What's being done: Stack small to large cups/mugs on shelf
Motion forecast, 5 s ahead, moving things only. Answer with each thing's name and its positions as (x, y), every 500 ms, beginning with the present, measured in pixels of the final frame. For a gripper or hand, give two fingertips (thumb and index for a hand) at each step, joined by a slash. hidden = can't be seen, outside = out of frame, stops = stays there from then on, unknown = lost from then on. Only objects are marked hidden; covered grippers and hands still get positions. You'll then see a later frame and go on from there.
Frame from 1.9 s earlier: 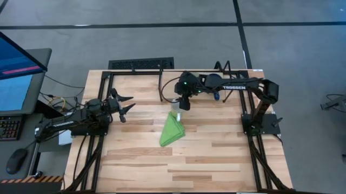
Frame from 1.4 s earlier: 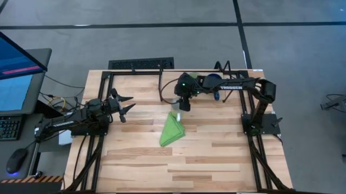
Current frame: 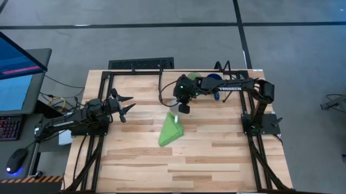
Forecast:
pale mug with white interior: (176, 109) (175, 98) (178, 87) (177, 85) (176, 84) (175, 83) stops
hand on the right: outside outside outside outside outside (190, 193)/(192, 188) (191, 192)/(193, 185) (189, 191)/(191, 183) (186, 188)/(189, 182) (186, 189)/(188, 182) (185, 191)/(186, 185)
robot's right gripper: (177, 100)/(177, 100) (176, 89)/(176, 89) (179, 79)/(179, 79) (178, 76)/(178, 76) (173, 76)/(173, 76) (175, 75)/(175, 74) (175, 75)/(175, 74) (174, 76)/(175, 74) (173, 75)/(173, 72) stops

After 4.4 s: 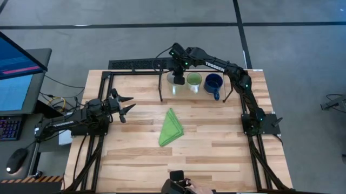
hand on the right: (186, 188)/(189, 182) (185, 191)/(187, 185) (182, 190)/(183, 184) (179, 191)/(181, 186) (177, 192)/(180, 188) (179, 193)/(183, 191) outside outside outside outside outside
robot's left gripper: (134, 98)/(136, 103) (134, 98)/(136, 103) (134, 98)/(136, 103) (134, 98)/(136, 103) (134, 98)/(136, 103) (134, 98)/(136, 103) (134, 98)/(136, 103) (134, 97)/(136, 102) (132, 95)/(135, 99) (132, 94)/(134, 99) (131, 92)/(133, 97)
robot's right gripper: (173, 75)/(173, 72) (174, 73)/(174, 70) (170, 76)/(170, 70) (169, 76)/(169, 69) (168, 78)/(168, 70) (171, 74)/(171, 66) (184, 74)/(184, 65) (211, 70)/(216, 62) (241, 62)/(250, 59) (250, 69)/(258, 68) (245, 73)/(253, 72)

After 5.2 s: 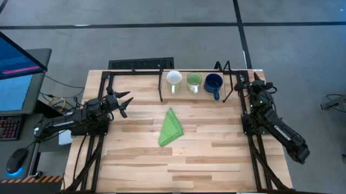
hand on the left: outside outside outside outside outside outside outside outside outside (0, 183)/(5, 175) (1, 167)/(13, 155)

